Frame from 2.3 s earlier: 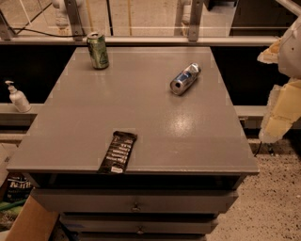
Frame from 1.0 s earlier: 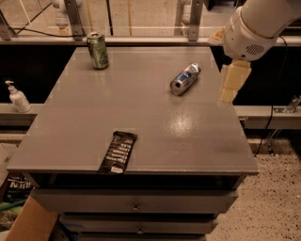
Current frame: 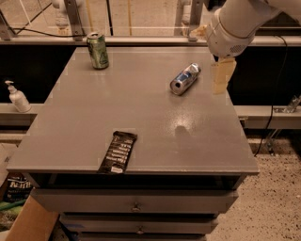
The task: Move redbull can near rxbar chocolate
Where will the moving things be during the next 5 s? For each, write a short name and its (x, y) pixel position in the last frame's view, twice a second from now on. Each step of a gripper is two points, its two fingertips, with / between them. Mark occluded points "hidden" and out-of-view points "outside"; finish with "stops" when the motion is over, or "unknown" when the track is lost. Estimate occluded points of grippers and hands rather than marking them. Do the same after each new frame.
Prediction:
blue and silver Red Bull can: (185, 79) (185, 79) (185, 79) (185, 79) (185, 79) (185, 79) (185, 79) (188, 84) (186, 85) (182, 85) (186, 89)
robot gripper: (190, 35)/(218, 94) (182, 35)/(221, 88) (175, 35)/(221, 80) (177, 40)/(220, 81) (180, 47)/(220, 86) (182, 55)/(218, 95) (182, 65)/(215, 100) (190, 76)/(209, 96) (190, 78)/(203, 94) (188, 77)/(200, 94) (192, 81)/(205, 99)

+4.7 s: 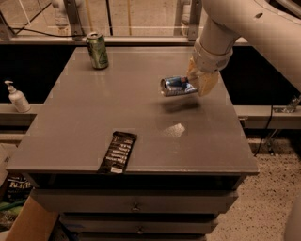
blue and silver Red Bull can: (183, 85) (186, 94) (186, 109) (184, 113) (182, 116) (178, 121) (169, 129) (166, 129) (161, 129) stops
robot gripper: (190, 78)/(201, 95) (193, 85)/(206, 104) (194, 97)/(207, 116) (192, 101)/(205, 120) (190, 104)/(203, 123) (186, 109)/(199, 128) (177, 117)/(190, 135) (174, 116)/(187, 135) (168, 116)/(182, 135) (164, 112)/(183, 138) (163, 100)/(193, 147)

